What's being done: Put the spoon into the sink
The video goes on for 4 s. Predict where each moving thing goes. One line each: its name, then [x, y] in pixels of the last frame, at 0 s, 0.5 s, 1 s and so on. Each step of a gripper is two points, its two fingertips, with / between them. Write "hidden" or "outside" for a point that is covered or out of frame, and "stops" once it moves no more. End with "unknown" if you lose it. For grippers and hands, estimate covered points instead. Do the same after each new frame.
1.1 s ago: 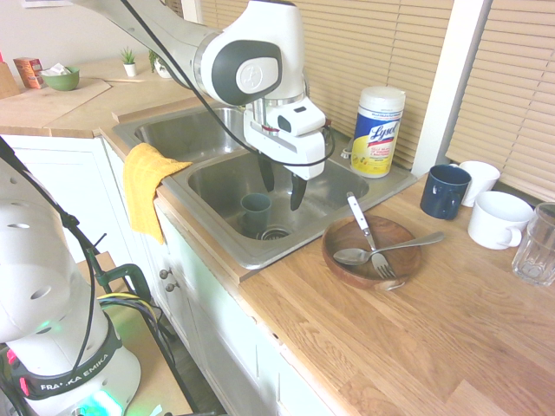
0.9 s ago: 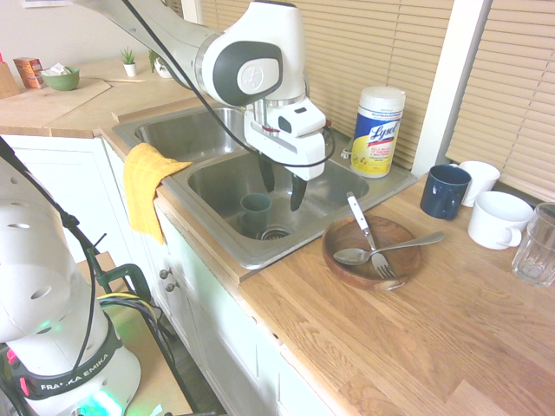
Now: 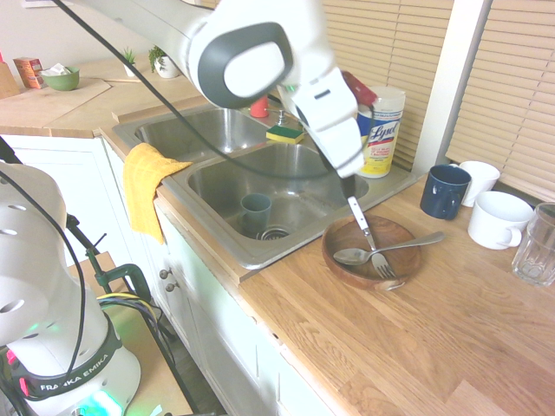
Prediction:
metal spoon: [388, 249] [388, 249] [388, 249] [388, 247] [391, 242] [397, 239] [388, 220] [361, 197] [328, 173]
robot gripper: [330, 172]/[349, 198] [365, 203]/[382, 233] [389, 225]/[401, 249] [397, 239]/[403, 249] [400, 237]/[404, 245] [407, 233]/[411, 240] [399, 206]/[402, 213] [367, 182]/[371, 187] [329, 160]/[333, 164]

